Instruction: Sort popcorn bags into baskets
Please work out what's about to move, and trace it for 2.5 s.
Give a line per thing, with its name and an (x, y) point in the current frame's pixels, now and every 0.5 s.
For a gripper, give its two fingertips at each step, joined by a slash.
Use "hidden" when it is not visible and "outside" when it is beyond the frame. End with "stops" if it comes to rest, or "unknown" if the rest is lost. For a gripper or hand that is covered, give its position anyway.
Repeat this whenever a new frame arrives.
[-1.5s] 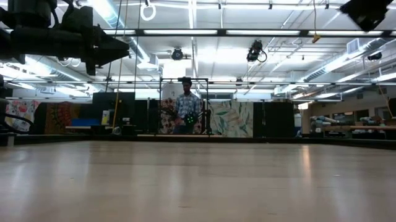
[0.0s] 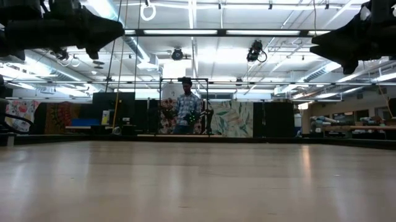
robot's left gripper: (125, 31)/(124, 25) (104, 25)/(101, 17) stops

